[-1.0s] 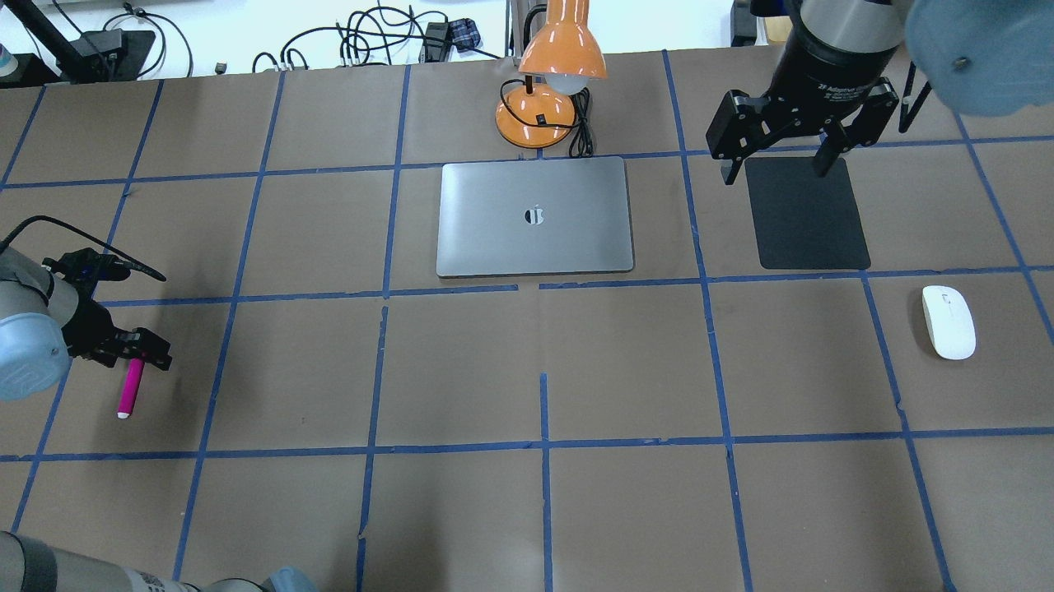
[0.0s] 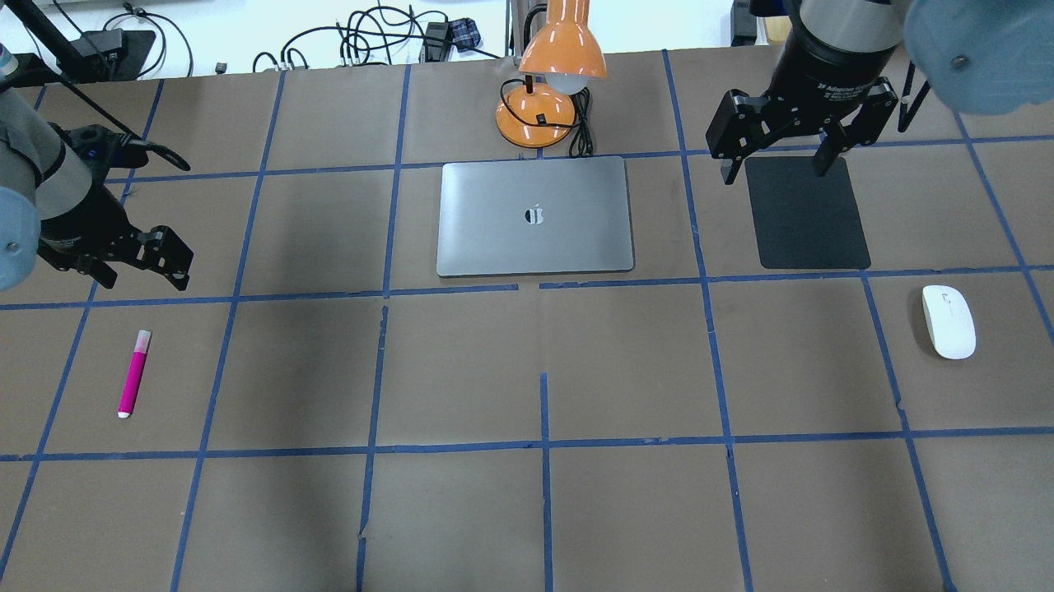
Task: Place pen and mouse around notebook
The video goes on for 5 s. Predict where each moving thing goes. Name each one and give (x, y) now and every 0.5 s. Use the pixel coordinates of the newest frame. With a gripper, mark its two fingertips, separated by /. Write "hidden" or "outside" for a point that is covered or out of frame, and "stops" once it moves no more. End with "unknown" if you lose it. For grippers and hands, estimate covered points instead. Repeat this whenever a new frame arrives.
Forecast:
pink pen: (133, 373) (133, 373) (133, 373) (133, 373) (135, 373) (146, 368) (185, 342) (265, 318) (422, 319) (529, 336) (545, 350)
white computer mouse: (949, 322) (949, 322) (949, 322) (949, 322) (949, 322) (944, 314) (900, 254) (839, 200) (807, 199) (803, 204) (802, 206)
robot's left gripper: (118, 286)/(184, 288) (117, 312)/(174, 314) (112, 347)/(162, 351) (115, 371)/(157, 373) (130, 373)/(152, 374) (140, 368)/(151, 369) (158, 352)/(169, 351) (259, 316)/(270, 310) (416, 321)/(423, 312) (524, 340)/(527, 330) (537, 358)/(540, 342)
robot's right gripper: (729, 179)/(813, 172) (802, 200)/(877, 195) (900, 259)/(965, 256) (918, 305)/(980, 303) (916, 320)/(976, 317) (923, 324)/(971, 321) (911, 280)/(952, 277) (808, 200)/(846, 198) (784, 203)/(820, 202) (780, 200)/(833, 196) (775, 170)/(836, 163)

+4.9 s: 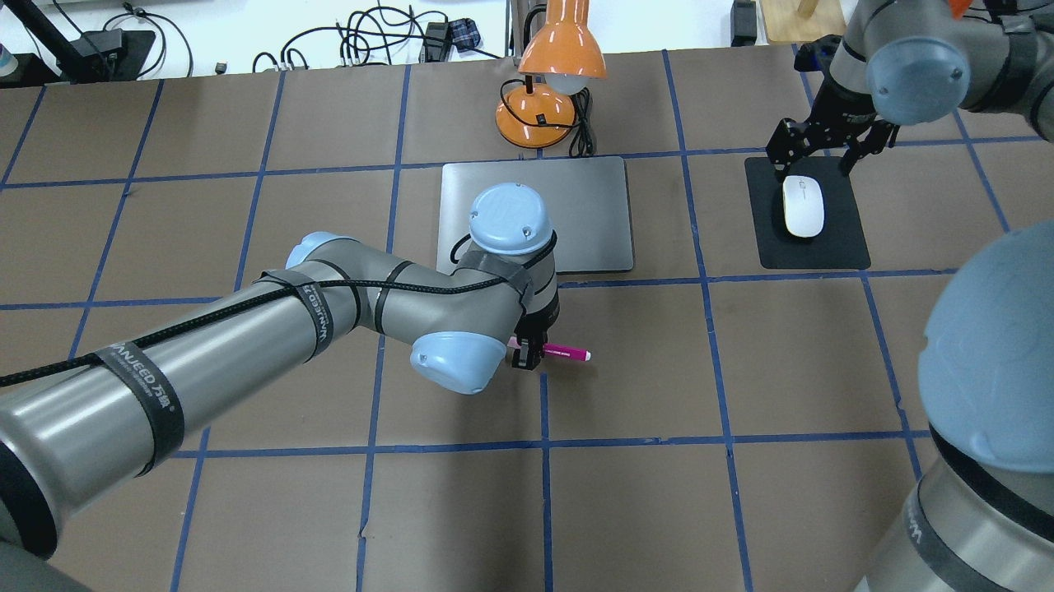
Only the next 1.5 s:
robot's left gripper: (538, 354)/(541, 343) (504, 355)/(529, 316) (378, 284)/(452, 261) (274, 215)/(361, 207)
robot's right gripper: (780, 180)/(838, 175) (754, 150)/(826, 143) (733, 150)/(820, 149) (727, 149)/(817, 144)

